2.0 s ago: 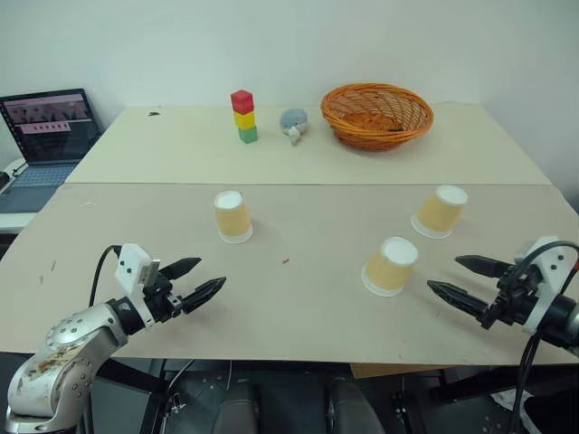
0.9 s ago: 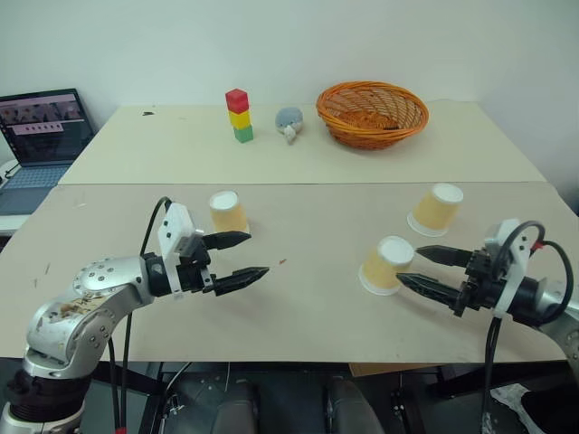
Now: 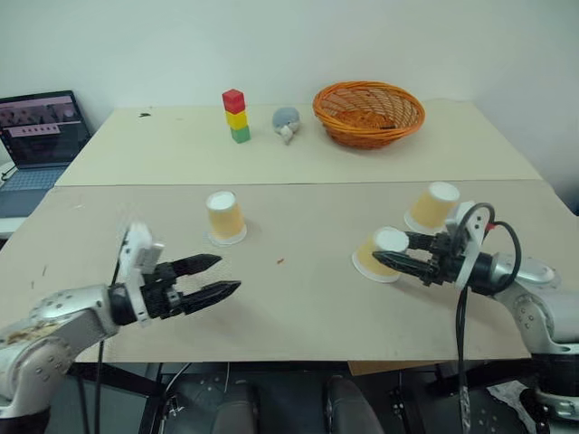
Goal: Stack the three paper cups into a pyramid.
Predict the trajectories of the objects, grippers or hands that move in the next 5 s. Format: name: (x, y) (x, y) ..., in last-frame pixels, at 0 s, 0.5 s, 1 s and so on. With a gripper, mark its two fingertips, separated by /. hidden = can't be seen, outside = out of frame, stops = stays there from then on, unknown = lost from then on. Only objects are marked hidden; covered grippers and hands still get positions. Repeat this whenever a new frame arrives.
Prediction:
yellow paper cup: (379, 255) (293, 254) (279, 258) (270, 257) stops
yellow paper cup: (432, 209) (430, 207) (429, 206) (428, 206) hidden (432, 207) (435, 207) (439, 206) (440, 204) (437, 202) (377, 224)
left gripper: (242, 282)/(223, 258) (207, 298)/(189, 278) (226, 295)/(209, 271) (247, 290)/(230, 261) (267, 285)/(253, 252) (288, 274)/(282, 232) (291, 259)/(282, 221) (293, 257)/(284, 218) (289, 255)/(277, 218) (265, 258)/(251, 223) (246, 268)/(231, 235)
right gripper: (372, 254)/(391, 235) (289, 258)/(298, 230) (283, 250)/(290, 221) (282, 234)/(289, 205) (351, 205)/(364, 178) (439, 208)/(474, 193) (439, 209)/(475, 195) (441, 199)/(477, 188) (424, 202)/(460, 191) (428, 192)/(451, 184) (370, 220)/(385, 201)

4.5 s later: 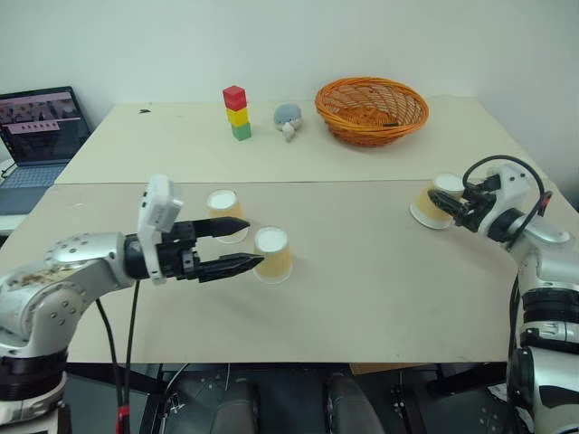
yellow paper cup: (437, 202) (377, 224) (318, 246) (312, 248) (311, 251) (313, 255) (313, 255) (318, 255) stops
yellow paper cup: (228, 216) (226, 217) (224, 217) (223, 217) (223, 217) (223, 217) (223, 217) (228, 215) (231, 214) (234, 211) (238, 209)
left gripper: (265, 258)/(251, 223) (246, 268)/(231, 235) (227, 278)/(212, 247) (231, 276)/(215, 245) (234, 270)/(217, 239) (234, 262)/(219, 234) (220, 257)/(203, 237) (215, 231)/(190, 217) (228, 217)/(207, 204) (237, 208)/(219, 197) (244, 203)/(229, 192)
right gripper: (428, 192)/(451, 184) (370, 220)/(385, 201) (312, 248)/(319, 218) (306, 251)/(313, 222) (310, 251)/(316, 223) (338, 243)/(342, 213) (365, 215)/(379, 188) (364, 222)/(375, 185) stops

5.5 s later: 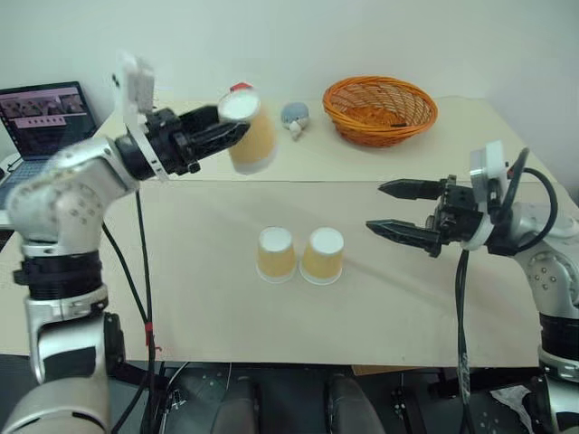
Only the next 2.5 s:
yellow paper cup: (248, 132) (296, 197) (296, 204) (296, 209) (296, 215) (296, 220)
left gripper: (251, 125)/(234, 108) (292, 193)/(284, 167) (294, 201)/(287, 176) (292, 178)/(286, 156) (287, 114)/(280, 97) (282, 49)/(274, 39)
right gripper: (365, 223)/(378, 188) (385, 282)/(392, 239) (385, 275)/(394, 233) (384, 270)/(396, 229) (385, 267)/(397, 226) (386, 265)/(398, 224)

